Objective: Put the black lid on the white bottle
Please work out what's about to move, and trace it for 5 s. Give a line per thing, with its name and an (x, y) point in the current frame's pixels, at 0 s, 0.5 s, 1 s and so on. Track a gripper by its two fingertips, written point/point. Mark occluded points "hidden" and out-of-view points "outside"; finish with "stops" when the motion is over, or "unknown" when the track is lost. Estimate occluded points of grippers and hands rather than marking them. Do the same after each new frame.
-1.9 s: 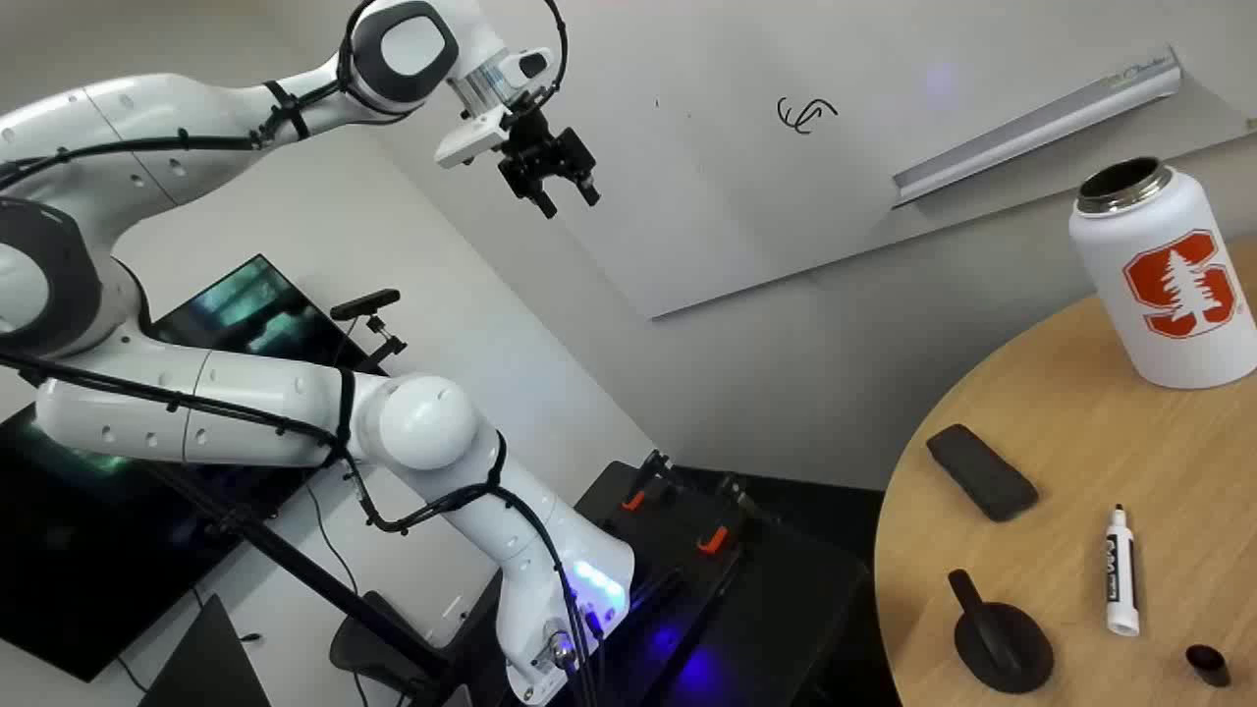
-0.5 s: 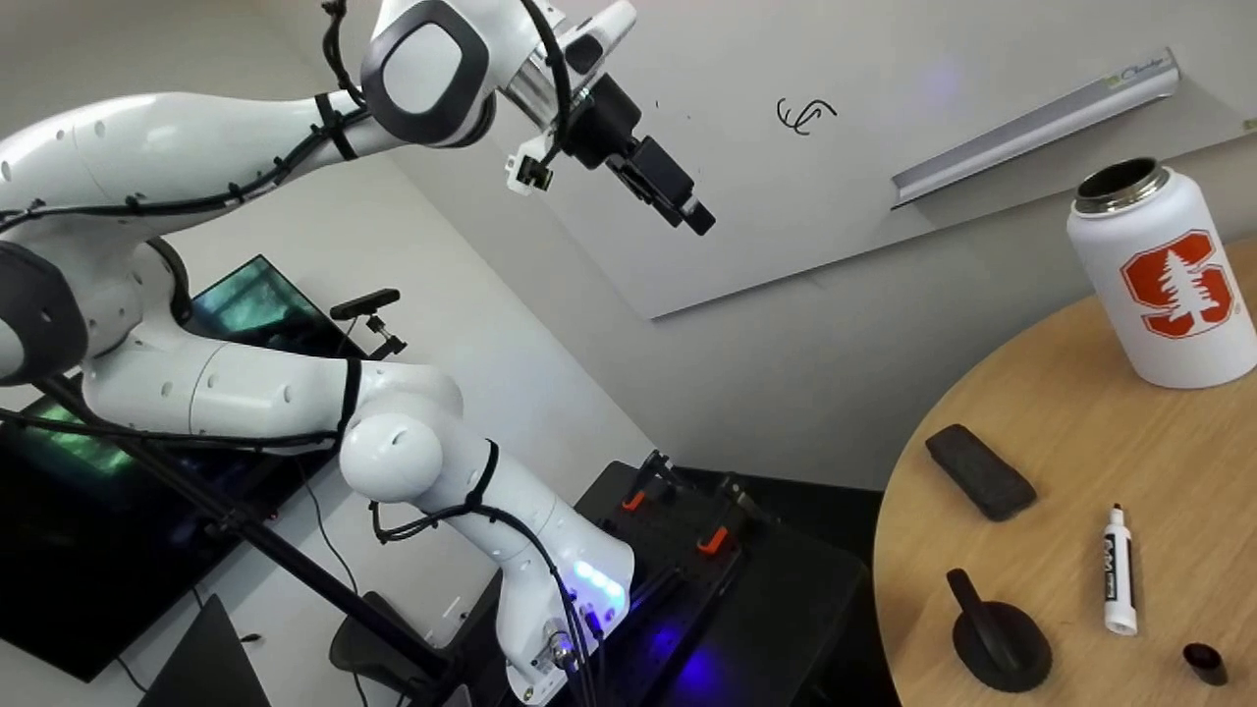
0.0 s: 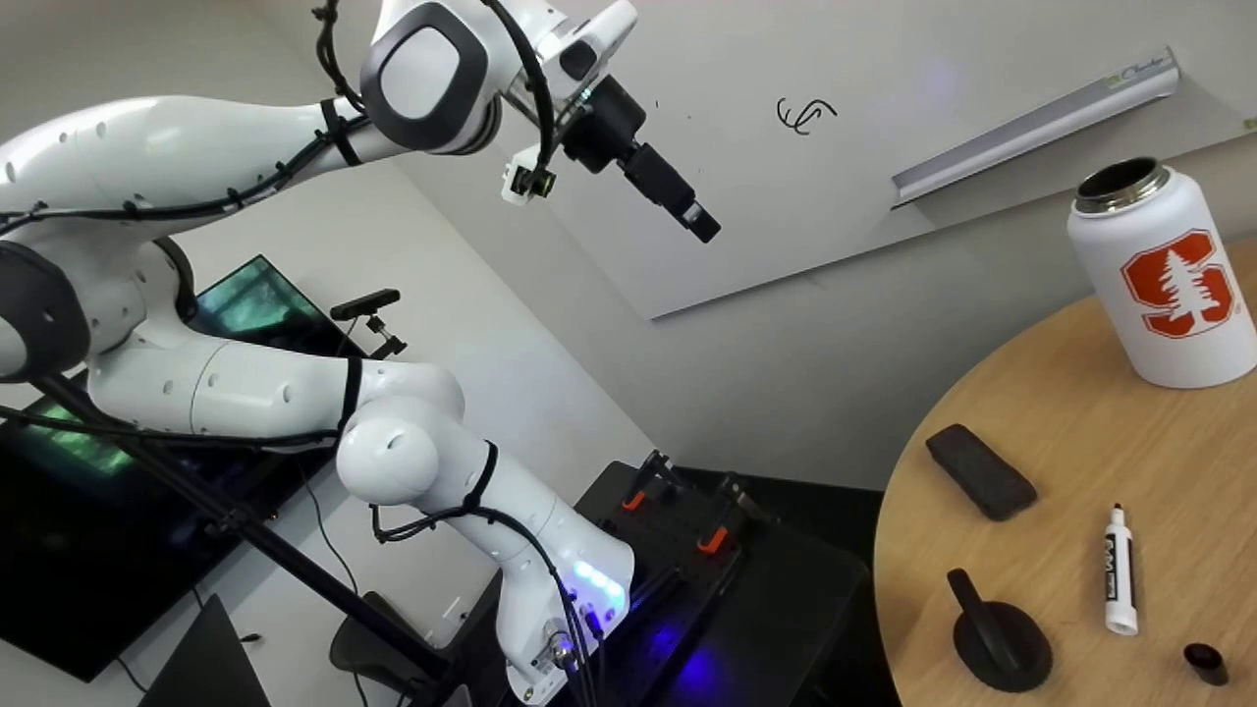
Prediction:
gripper: (716, 233)/(696, 222) (794, 282)/(792, 249) (798, 429)/(825, 359) (796, 431)/(834, 358) (827, 514)/(896, 430) (870, 552)/(955, 479) (917, 563)/(1006, 481) (915, 606)/(1002, 540) (909, 621)/(997, 562) (921, 619)/(1008, 561) (940, 638)/(1031, 585)

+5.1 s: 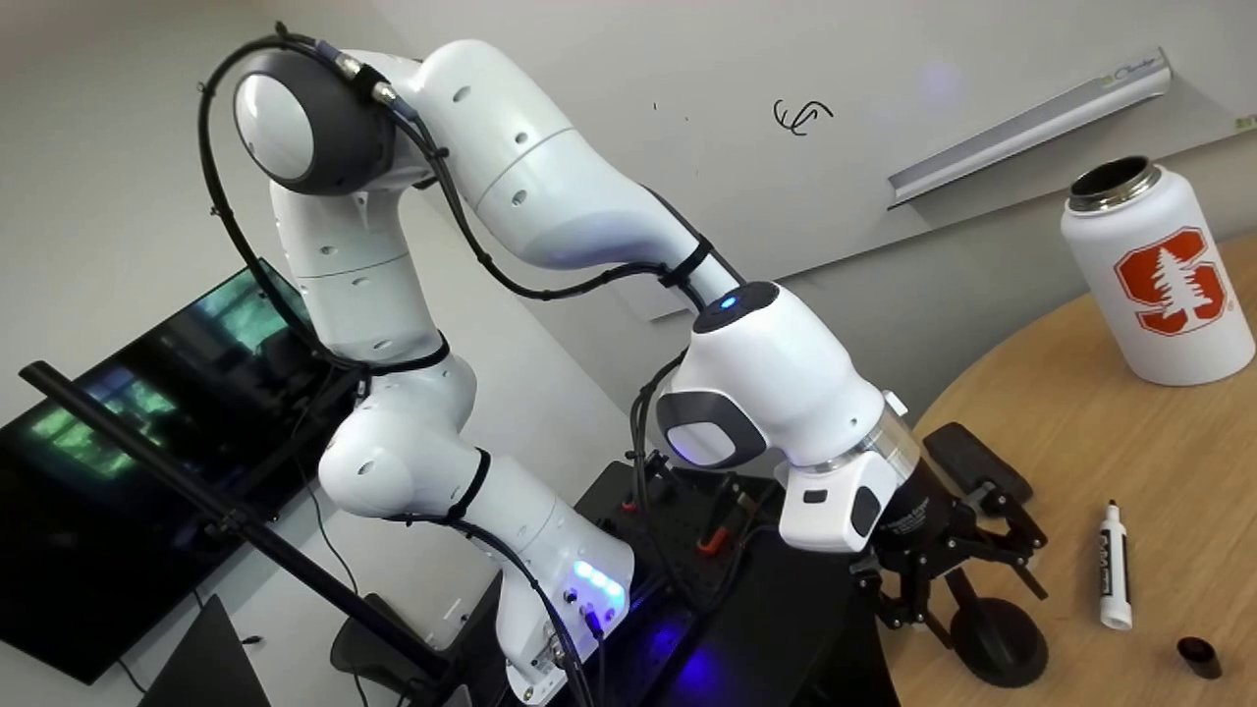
black lid with handle: (1000, 636) (1008, 627) (1012, 604) (986, 495) (960, 386) (969, 336) (968, 232) (1009, 206) (1027, 183) (1054, 164) (1088, 154)
gripper: (950, 642)/(1034, 593) (984, 636)/(1016, 617) (1004, 611)/(1014, 604) (986, 467)/(995, 457) (943, 357)/(949, 346) (957, 339)/(963, 329) (965, 230)/(971, 221) (1005, 205)/(1011, 197) (1018, 186)/(1023, 178) (1052, 166)/(1057, 159) (1083, 156)/(1089, 149)

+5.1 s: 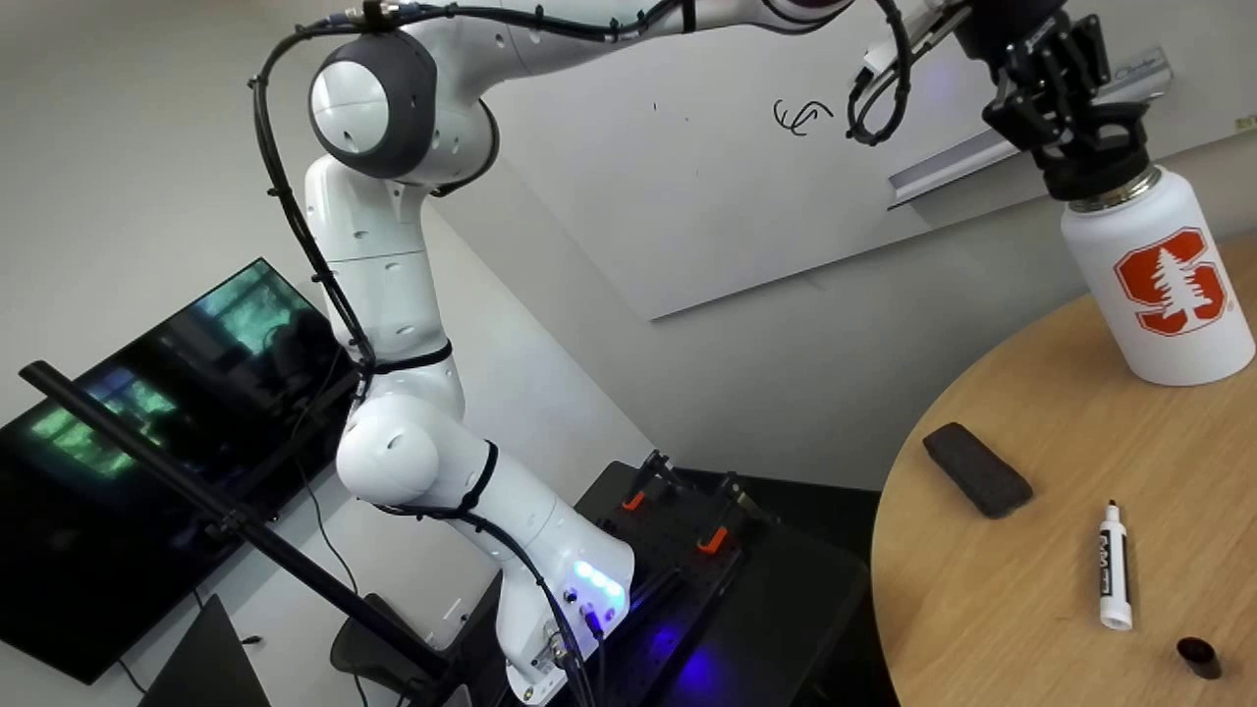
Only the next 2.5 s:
gripper: (1087, 156)/(1093, 149) (1094, 154)/(1099, 147) (1094, 154)/(1099, 147) (1085, 165)/(1105, 137) (1069, 150)/(1113, 90) (990, 104)/(1022, 53)

